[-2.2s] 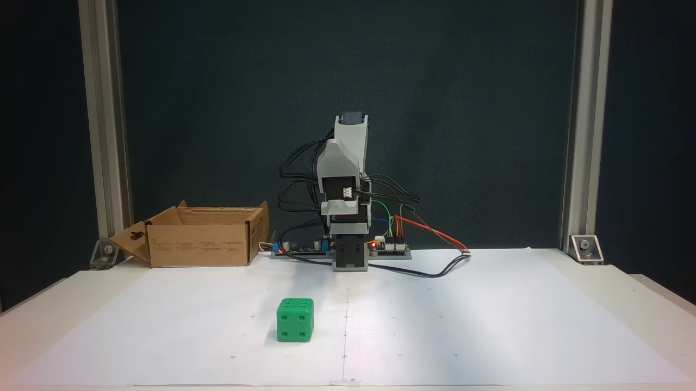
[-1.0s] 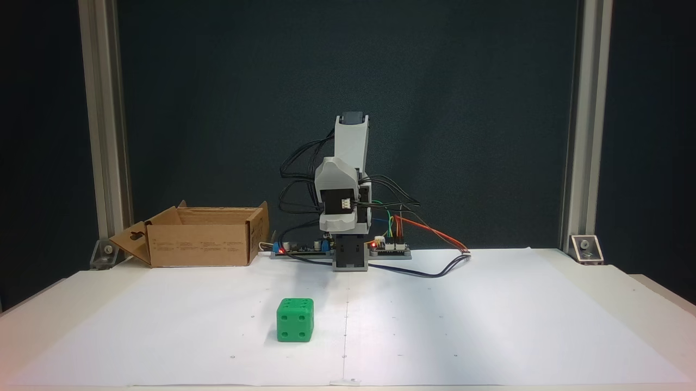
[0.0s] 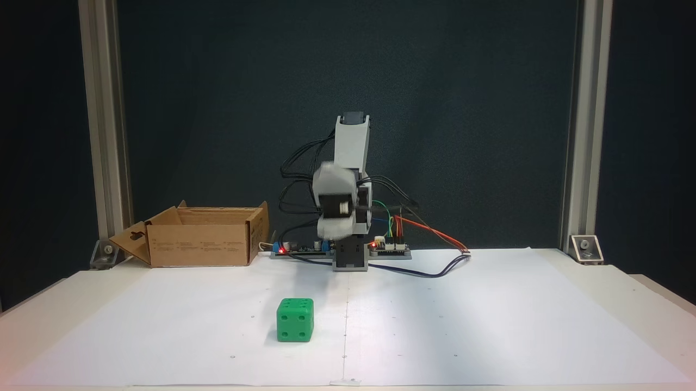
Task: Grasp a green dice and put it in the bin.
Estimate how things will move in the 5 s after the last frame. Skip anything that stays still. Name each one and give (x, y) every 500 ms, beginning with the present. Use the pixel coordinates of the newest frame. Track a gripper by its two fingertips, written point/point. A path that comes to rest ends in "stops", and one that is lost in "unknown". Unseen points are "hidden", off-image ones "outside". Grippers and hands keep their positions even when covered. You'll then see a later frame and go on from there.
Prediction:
gray robot gripper: (326, 165)/(326, 234) (316, 187)/(326, 240) (300, 213)/(319, 240) (285, 237)/(308, 239) (282, 250)/(303, 247) (286, 262)/(303, 257) (285, 281)/(302, 273) (287, 298)/(303, 286) (289, 314)/(303, 300) (290, 329)/(303, 313) (289, 341)/(303, 322)

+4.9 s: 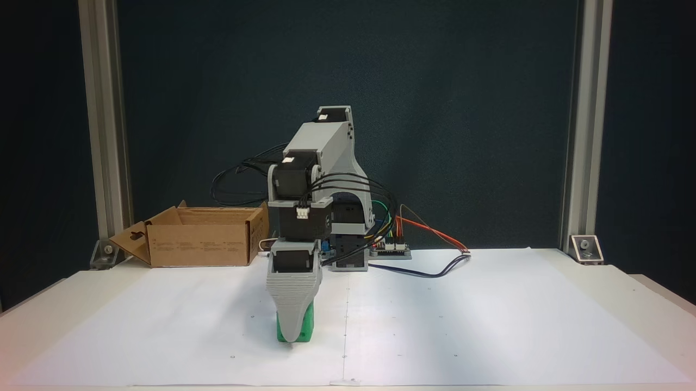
green dice: (295, 320) (295, 320) (296, 317) (301, 197) (247, 189) (220, 195) (207, 213) hidden hidden hidden hidden
gray robot gripper: (290, 340)/(303, 321) (286, 343)/(299, 324) (288, 340)/(298, 324) (294, 212)/(308, 206) (227, 198)/(258, 199) (201, 202)/(236, 204) (184, 217)/(226, 220) (168, 217)/(219, 222) (159, 171)/(209, 197) (205, 141)/(240, 189) (283, 142)/(298, 202)

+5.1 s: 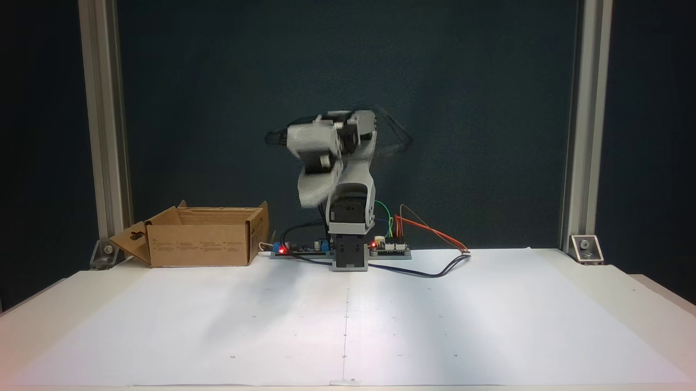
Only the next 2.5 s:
gray robot gripper: (294, 142)/(306, 204) (299, 174)/(308, 234) (312, 166)/(317, 227) (325, 155)/(326, 219) (334, 148)/(333, 213) (334, 148)/(333, 213)

